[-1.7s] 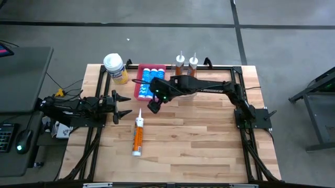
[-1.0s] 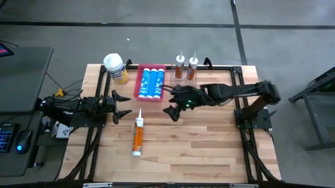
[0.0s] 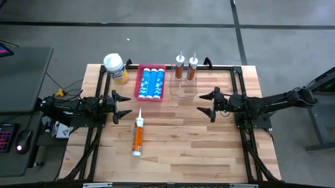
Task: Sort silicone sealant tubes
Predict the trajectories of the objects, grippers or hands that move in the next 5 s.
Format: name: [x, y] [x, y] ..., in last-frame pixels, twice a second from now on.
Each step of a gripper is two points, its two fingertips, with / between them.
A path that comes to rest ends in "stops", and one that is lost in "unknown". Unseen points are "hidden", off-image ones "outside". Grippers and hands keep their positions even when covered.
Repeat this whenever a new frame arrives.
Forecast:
robot's left gripper: [131, 99]/[132, 110] [131, 99]/[132, 110] [131, 99]/[132, 110] [131, 100]/[132, 110] [131, 99]/[132, 110] [132, 103]/[131, 113] [132, 111]/[128, 120] [132, 110]/[130, 117] [132, 103]/[131, 110] [132, 96]/[136, 102] [130, 93]/[137, 98]
robot's right gripper: [196, 107]/[198, 98] [202, 104]/[204, 94] stops

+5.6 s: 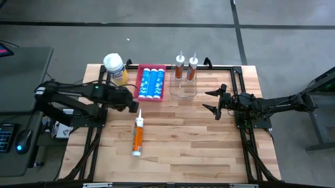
robot's left gripper: [127, 107]/[136, 108] [135, 119]/[145, 121] [133, 121]/[144, 126] [139, 128]/[148, 135] [139, 132]/[150, 135] [136, 135]/[149, 136] [130, 135]/[144, 136] [132, 136]/[145, 137] [134, 135]/[147, 137] stops

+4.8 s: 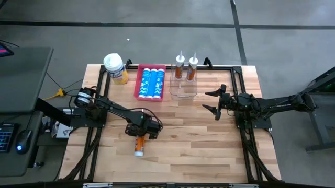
orange sealant tube with white nozzle: [141, 135] [143, 135] [143, 136] [152, 133] [160, 129] [169, 124] [175, 111] [178, 105] [175, 93] [180, 80] [183, 75]
robot's left gripper: [135, 136]/[147, 138] [138, 137]/[146, 138] [138, 137]/[144, 139] [140, 137]/[146, 138] [154, 129]/[159, 132] [169, 124]/[173, 128] [174, 110]/[177, 115] [181, 103]/[182, 109] [177, 92]/[180, 97] [180, 75]/[185, 79] [183, 72]/[188, 75]

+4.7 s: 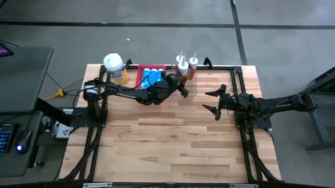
orange sealant tube with white nozzle: [182, 75] [183, 76] [184, 77] [185, 79] [185, 81] stops
orange sealant tube with white nozzle: [180, 67] [180, 67] [180, 67] [180, 67] [180, 67] [179, 67] [177, 69] [174, 71] [176, 81] [176, 84] [176, 84]
robot's left gripper: [183, 72]/[187, 76] [183, 73]/[188, 75] [184, 76]/[188, 79] [183, 79]/[188, 82] [183, 80]/[188, 83] [181, 79]/[190, 84] [182, 81]/[191, 86] [183, 81]/[192, 87] [188, 80]/[197, 87] [193, 73]/[202, 82] [194, 75]/[200, 86]

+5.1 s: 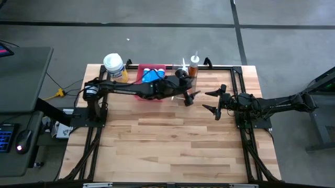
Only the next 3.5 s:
robot's left gripper: [195, 78]/[200, 91] [188, 95]/[188, 108] [169, 99]/[167, 111] [153, 99]/[151, 109] [143, 100]/[140, 110] [138, 102]/[135, 113] [138, 105]/[136, 115] [137, 109]/[136, 118]

